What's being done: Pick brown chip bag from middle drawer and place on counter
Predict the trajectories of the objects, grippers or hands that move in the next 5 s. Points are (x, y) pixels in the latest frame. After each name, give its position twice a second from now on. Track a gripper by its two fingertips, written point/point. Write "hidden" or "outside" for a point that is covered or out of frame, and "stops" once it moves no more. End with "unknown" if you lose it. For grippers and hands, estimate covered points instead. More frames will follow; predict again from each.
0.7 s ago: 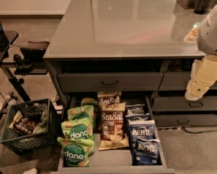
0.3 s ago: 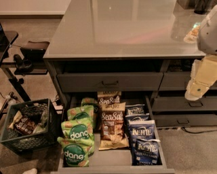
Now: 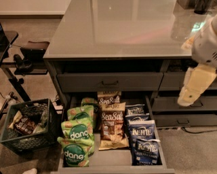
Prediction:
robot gripper: (182, 103)/(183, 48) (168, 117)/(174, 67) (160, 122)/(167, 77) (154, 123)/(160, 82) (148, 125)/(154, 85) (142, 126)/(149, 88) (136, 128)/(143, 90) (132, 128)/(138, 91) (128, 128)/(134, 92) (124, 127)/(130, 94) (120, 127)/(125, 96)

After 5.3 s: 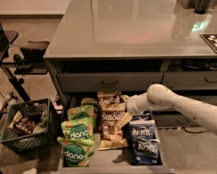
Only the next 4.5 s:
brown Sea Salt chip bag: (113, 127) (113, 127) (113, 127) (113, 127) (113, 127) (113, 128) (112, 130) (112, 129) (112, 129) (116, 133)
robot gripper: (117, 127)/(122, 97) (116, 127)/(120, 98) (116, 126)/(119, 98) (115, 126)/(118, 98) (114, 126)/(116, 99) (112, 125)/(115, 101) (111, 121)/(113, 106) (112, 120)/(113, 108) (113, 119)/(115, 111) (118, 124)/(117, 119)

